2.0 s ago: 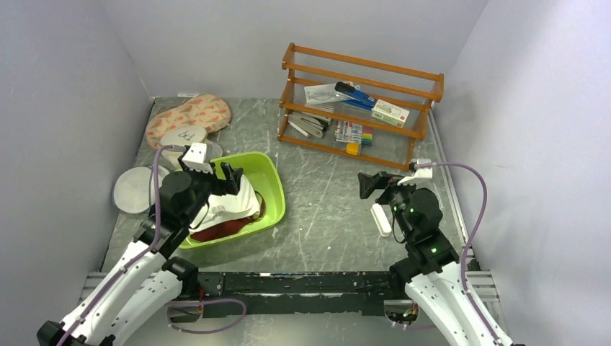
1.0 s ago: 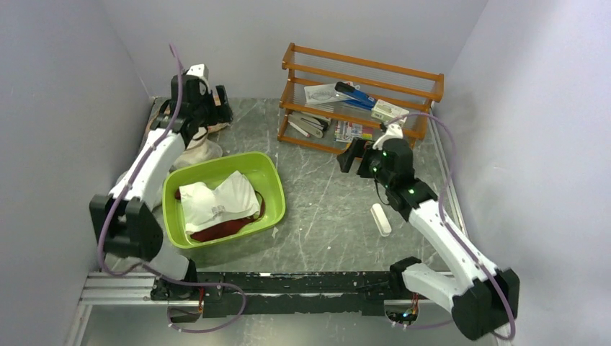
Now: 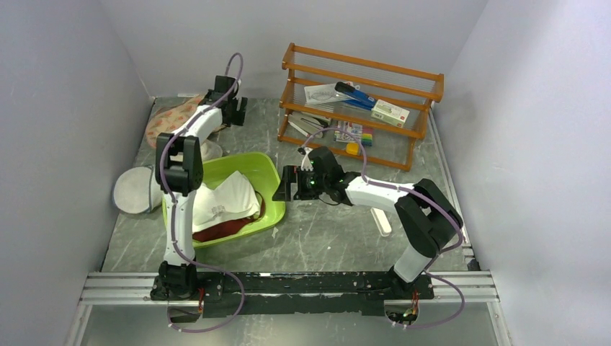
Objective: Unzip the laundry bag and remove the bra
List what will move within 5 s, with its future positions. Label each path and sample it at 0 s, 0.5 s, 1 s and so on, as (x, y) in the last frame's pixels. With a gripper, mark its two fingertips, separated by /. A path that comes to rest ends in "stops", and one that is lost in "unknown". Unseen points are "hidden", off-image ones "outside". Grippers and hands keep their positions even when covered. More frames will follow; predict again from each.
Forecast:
peach floral laundry bag: (188, 119) (187, 117) (211, 109) (252, 103) (270, 127) (292, 162) (316, 199) (324, 210) (330, 210) (328, 208) (311, 195)
green plastic basin: (224, 199) (224, 199) (219, 200) (206, 202) stops
beige round mesh bag: (191, 147) (191, 147) (201, 145) (216, 139) stops
small white stapler: (381, 219) (381, 219) (381, 219) (381, 219) (381, 219) (384, 220) (392, 221) stops
robot's left gripper: (217, 117)/(239, 122) (225, 121)/(228, 122) (239, 89)/(239, 89) (244, 81)/(244, 81) (267, 108)/(267, 108) (304, 158)/(304, 158) (334, 196)/(342, 203) (339, 218)/(351, 239) (343, 224)/(355, 247) (344, 222)/(350, 231) (327, 203)/(327, 203)
robot's right gripper: (273, 198)/(293, 197) (269, 197)/(288, 197) (263, 198)/(283, 201) (243, 212)/(264, 214) (282, 188)/(309, 188) (328, 202)/(352, 209) (359, 196)/(379, 211) (362, 184)/(385, 196) (366, 186)/(389, 199) (363, 180)/(387, 191) (355, 184)/(378, 191)

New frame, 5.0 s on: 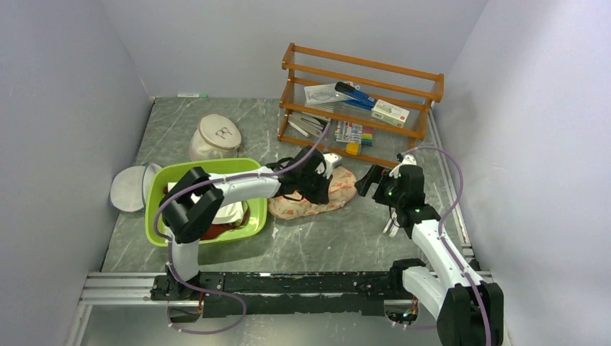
robot's left gripper: (328, 203)/(328, 203) (323, 203)/(323, 203) (322, 201)/(322, 201) (322, 201)/(322, 201) (322, 201)/(322, 201) (322, 200)/(322, 200) (322, 200)/(322, 200) (322, 200)/(322, 200) (322, 196)/(322, 196) (319, 197)/(325, 202) (327, 196)/(339, 209)
robot's right gripper: (356, 184)/(379, 191) (340, 194)/(352, 194) (330, 203)/(349, 203) (333, 208)/(345, 207) (333, 203)/(341, 203) (336, 200)/(340, 200) (337, 201)/(341, 200) (339, 200)/(340, 200) (351, 194)/(352, 194) (350, 194)/(351, 194) (345, 193)/(346, 193)

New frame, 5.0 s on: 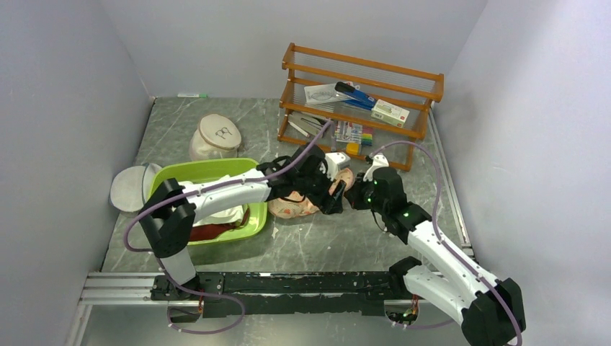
robot's left gripper: (329, 197)/(342, 210) (341, 188)/(350, 196) (339, 190)/(347, 196) (343, 195)/(344, 195) (347, 197)/(347, 197) (348, 203)/(348, 203) (329, 218)/(334, 225) (336, 209)/(345, 220) (336, 214)/(337, 216) (336, 213)/(336, 213) (332, 212)/(332, 212)
robot's right gripper: (345, 193)/(346, 193) (346, 193)/(346, 193) (346, 194)/(347, 194) (347, 195)/(347, 195) (356, 191)/(357, 191) (365, 188)/(366, 189) (350, 209)/(350, 209) (344, 213)/(344, 213) (342, 214)/(343, 214) (344, 214)/(344, 214) (350, 202)/(351, 202)

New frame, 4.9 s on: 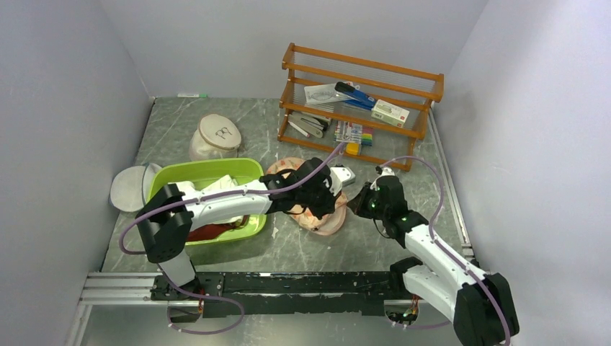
peach floral laundry bag: (308, 197) (307, 199) (306, 202) (306, 204) (315, 208) (319, 208) (318, 211) (317, 215) (316, 215) (313, 217) (313, 219)
robot's left gripper: (334, 212)/(334, 212) (325, 214)/(330, 221) (333, 207)/(343, 218) (333, 213)/(333, 213) (330, 213)/(330, 213) (320, 224)/(320, 224) (329, 204)/(341, 218) (336, 204)/(343, 211) (334, 206)/(337, 209) (334, 210)/(334, 210) (333, 215)/(334, 216)
robot's right gripper: (349, 203)/(350, 203) (345, 198)/(346, 198) (339, 206)/(340, 206) (337, 208)/(338, 208) (340, 199)/(340, 199) (345, 191)/(346, 191) (340, 193)/(341, 194) (340, 198)/(341, 198) (340, 198)/(341, 198) (345, 194)/(345, 195) (350, 182)/(351, 182)

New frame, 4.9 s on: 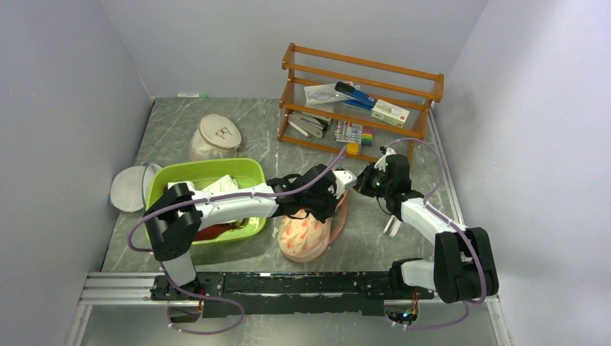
robot's left gripper: (334, 215)/(334, 215) (343, 194)/(355, 207) (339, 192)/(346, 198) (339, 196)/(339, 196) (342, 197)/(342, 197) (341, 193)/(356, 209) (343, 189)/(361, 204) (340, 191)/(358, 205) (350, 190)/(360, 197) (348, 194)/(348, 194) (346, 188)/(346, 188)
robot's right gripper: (350, 182)/(351, 183) (349, 183)/(350, 183) (348, 187)/(348, 187) (349, 185)/(349, 185) (348, 179)/(349, 179) (348, 175)/(349, 175) (347, 175)/(348, 175) (348, 176)/(349, 176) (349, 175)/(350, 175) (350, 176)/(350, 176) (344, 170)/(344, 170)

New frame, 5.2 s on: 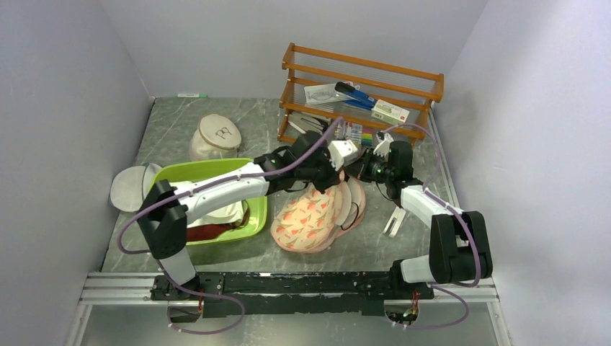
peach floral laundry bag: (317, 213) (320, 207) (319, 206) (317, 213) (318, 212) (320, 206) (314, 195) (306, 199) (310, 209) (326, 216) (325, 216)
robot's left gripper: (340, 183)/(340, 183) (322, 161)/(322, 161) (317, 160)/(317, 160) (341, 190)/(353, 205) (350, 191)/(369, 207) (351, 194)/(370, 207) (352, 202)/(352, 202) (339, 209)/(339, 209) (348, 207)/(349, 207) (343, 190)/(357, 210) (278, 127)/(300, 142)
robot's right gripper: (345, 168)/(345, 168) (350, 173)/(351, 173) (350, 172)/(351, 173) (350, 170)/(351, 170) (350, 172)/(351, 172) (352, 172)/(352, 173) (355, 171)/(355, 171) (351, 178)/(352, 178) (353, 173)/(358, 175) (361, 160)/(379, 165) (307, 207)/(325, 198)

